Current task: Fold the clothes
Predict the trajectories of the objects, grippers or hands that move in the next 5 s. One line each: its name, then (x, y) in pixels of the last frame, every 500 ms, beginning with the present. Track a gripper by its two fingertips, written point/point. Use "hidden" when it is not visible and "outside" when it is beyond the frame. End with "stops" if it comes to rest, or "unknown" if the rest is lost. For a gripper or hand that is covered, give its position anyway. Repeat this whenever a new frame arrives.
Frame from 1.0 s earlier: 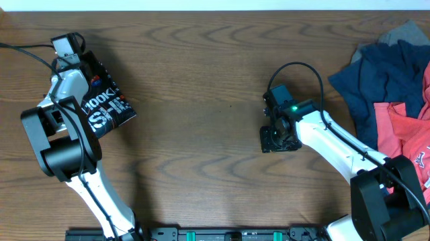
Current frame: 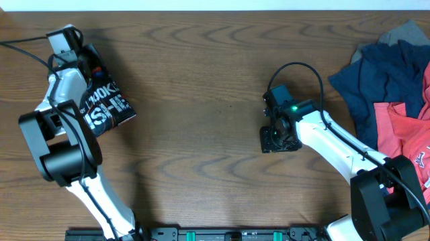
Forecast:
robot's left gripper: (89, 55)/(89, 55) (87, 53)/(110, 44) (115, 80)/(141, 71) (168, 127)/(198, 129) (153, 123)/(188, 123) (129, 142)/(166, 140) (123, 160)/(160, 158) stops
robot's right gripper: (263, 147)/(279, 147) (263, 148)/(279, 148) (258, 142)/(277, 142) (270, 131)/(300, 137) (294, 141)/(326, 151) (299, 130)/(334, 134) (306, 141)/(342, 147) (311, 151)/(349, 156) (320, 132)/(355, 134) (312, 135)/(348, 133) (311, 135)/(348, 133)

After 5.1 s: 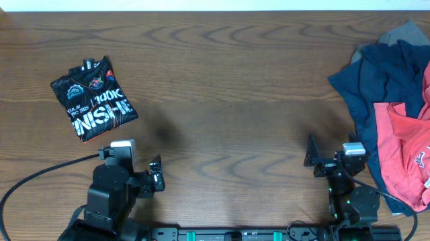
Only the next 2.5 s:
robot's left gripper: (123, 160)/(160, 159) (123, 160)/(159, 159) (109, 167)/(142, 157) (113, 140)/(145, 133) stops

